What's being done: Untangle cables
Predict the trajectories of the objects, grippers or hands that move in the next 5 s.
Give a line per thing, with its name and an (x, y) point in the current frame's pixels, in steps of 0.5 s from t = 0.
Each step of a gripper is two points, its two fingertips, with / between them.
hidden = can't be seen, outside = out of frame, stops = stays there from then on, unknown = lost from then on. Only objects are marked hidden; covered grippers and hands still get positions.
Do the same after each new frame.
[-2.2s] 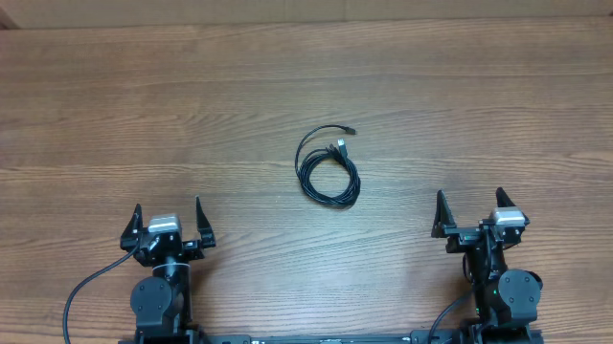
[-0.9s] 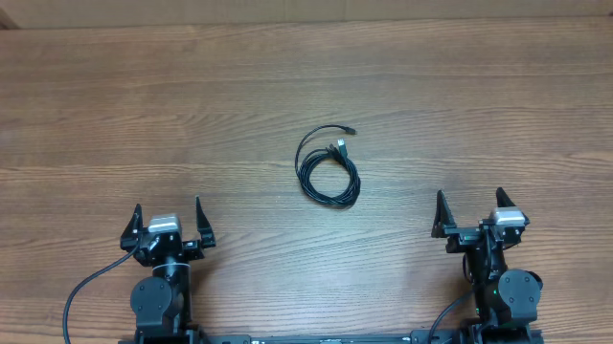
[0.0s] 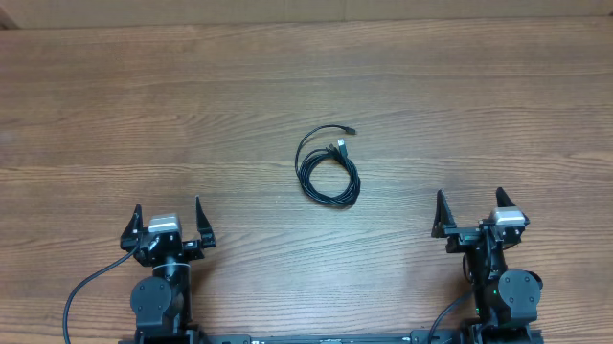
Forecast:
robot's left gripper: (142, 206)/(196, 200) (142, 206)/(196, 200) (142, 206)/(196, 200) (138, 207)/(192, 199) (134, 199)/(192, 193) (99, 189)/(173, 189) (135, 143)/(210, 172) (179, 185)/(240, 222) (197, 174)/(248, 194) (243, 147)/(282, 153) (271, 152)/(311, 161)
robot's right gripper: (442, 193)/(495, 190) (442, 193)/(495, 190) (442, 193)/(495, 190) (442, 193)/(495, 190) (440, 190)/(495, 181) (477, 193)/(555, 171) (466, 239)/(538, 184) (446, 300)/(504, 219) (467, 201)/(526, 168) (473, 181)/(530, 159) (470, 184)/(526, 165)

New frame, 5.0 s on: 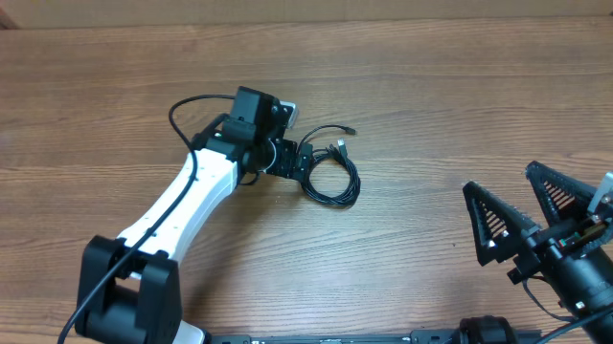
robot's left gripper: (271, 152)/(311, 161) (271, 165)/(311, 167) (304, 169)/(342, 176) (293, 169)/(334, 177) (290, 169)/(321, 174) (303, 178)/(304, 178) (300, 174)/(301, 174) (300, 140)/(300, 140) (308, 153)/(308, 153) (311, 153)/(311, 153) (321, 158)/(321, 158)
robot's right gripper: (470, 184)/(526, 165) (468, 186)/(524, 167) (466, 188)/(521, 168) (463, 190)/(518, 170) (463, 191)/(517, 170) (463, 191)/(517, 171) (457, 174)/(509, 164) (400, 215)/(429, 176) (372, 220)/(384, 170) (344, 232)/(344, 195) (336, 242)/(333, 201)

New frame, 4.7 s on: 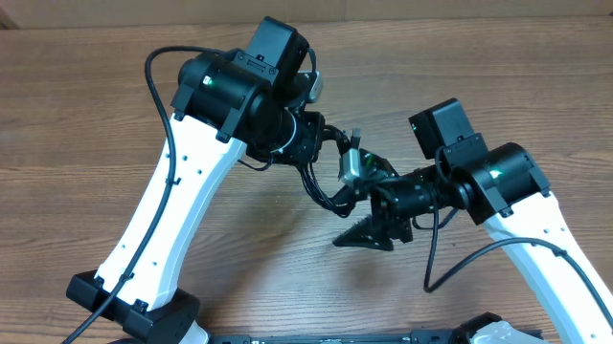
black cable bundle: (332, 171) (337, 175) (333, 170) (332, 158) (330, 145) (317, 161) (336, 135) (353, 135) (349, 136) (345, 138) (334, 148)
robot's left gripper: (314, 155)/(314, 155) (323, 159)/(323, 159) (324, 157)/(324, 157) (317, 157)/(318, 157) (309, 150)/(309, 150) (303, 153)/(303, 153) (324, 126)/(325, 126) (350, 126)/(350, 126) (345, 128)/(345, 128) (325, 138)/(326, 138) (323, 140)/(323, 140)
robot's right gripper: (337, 242)/(334, 205) (337, 240)/(335, 198) (332, 212)/(332, 212) (333, 209)/(333, 209) (369, 151)/(369, 151) (400, 121)/(407, 113) (375, 192)/(391, 157) (353, 193)/(358, 172) (352, 179)/(352, 178) (366, 145)/(366, 145) (393, 129)/(397, 125)

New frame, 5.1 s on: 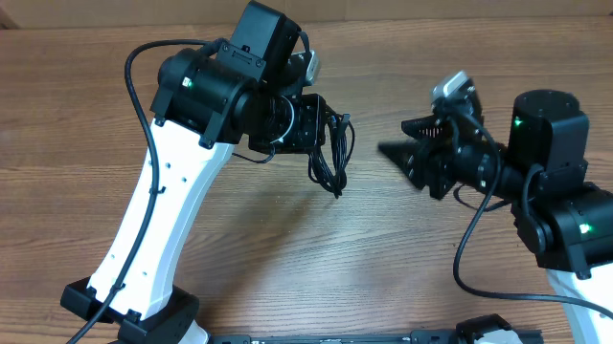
black cable bundle: (331, 151) (343, 125) (347, 123) (335, 127) (333, 131) (342, 128) (318, 167) (307, 184) (317, 175) (333, 163) (338, 161)
robot's left gripper: (323, 140)/(323, 140) (332, 116)/(332, 116) (344, 113)/(345, 113) (316, 118)/(316, 118) (313, 127)/(313, 127) (308, 136)/(309, 136) (303, 144)/(303, 144) (301, 144)/(302, 144) (308, 145)/(308, 145) (325, 148)/(325, 148) (329, 154)/(329, 154)
robot's right gripper: (381, 148)/(401, 128) (364, 189)/(379, 154) (349, 173)/(349, 173) (361, 162)/(361, 162) (371, 147)/(371, 147) (399, 117)/(399, 117) (444, 101)/(444, 101) (410, 113)/(442, 111) (382, 169)/(405, 148) (378, 170)/(398, 149) (379, 151)/(404, 126)

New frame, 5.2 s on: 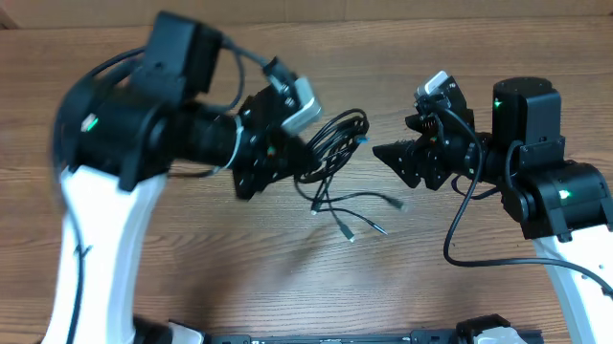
black cable bundle: (337, 162) (305, 184) (302, 180) (308, 168) (314, 157) (314, 145) (301, 126) (290, 102) (291, 81) (308, 73) (315, 70)
robot's left gripper: (318, 165)/(318, 166) (291, 170)/(291, 170) (282, 141)/(282, 141) (299, 141)/(299, 141) (307, 141)/(307, 142) (307, 124)/(307, 124) (277, 87)/(278, 87) (268, 65)/(269, 65) (278, 48)/(279, 48) (293, 36)/(294, 36) (305, 31)/(305, 31)
robot's right gripper: (377, 149)/(404, 122) (359, 176)/(368, 133) (349, 166)/(349, 129) (346, 138)/(352, 103) (345, 133)/(351, 98) (343, 96)/(355, 78) (323, 110)/(338, 93) (320, 100)/(335, 82) (321, 99)/(336, 85) (327, 74)/(348, 69) (313, 69)/(331, 69)

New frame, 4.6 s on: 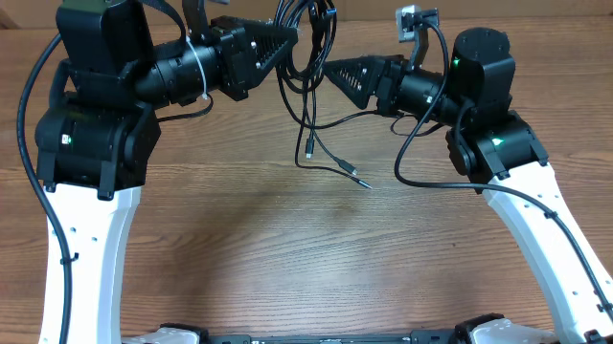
black cable bundle: (313, 73) (315, 69) (315, 73) (313, 84) (318, 83) (320, 85) (311, 103) (303, 117) (307, 129) (314, 140) (321, 138)
robot's left gripper: (294, 34)/(294, 35) (310, 31)/(311, 31) (311, 36)/(311, 36) (310, 40)/(310, 40) (331, 50)/(331, 50) (317, 46)/(318, 46) (313, 63)/(313, 63) (303, 76)/(303, 76) (310, 85)/(310, 85) (316, 96)/(316, 96) (324, 101)/(325, 102)
robot's right gripper: (328, 68)/(348, 65) (313, 71)/(321, 71) (332, 79)/(332, 79) (323, 73)/(356, 80) (296, 94)/(311, 98) (346, 99)/(346, 99) (344, 85)/(372, 82) (326, 113)/(334, 88) (325, 108)/(335, 79) (326, 97)/(338, 67) (335, 77)/(335, 76)

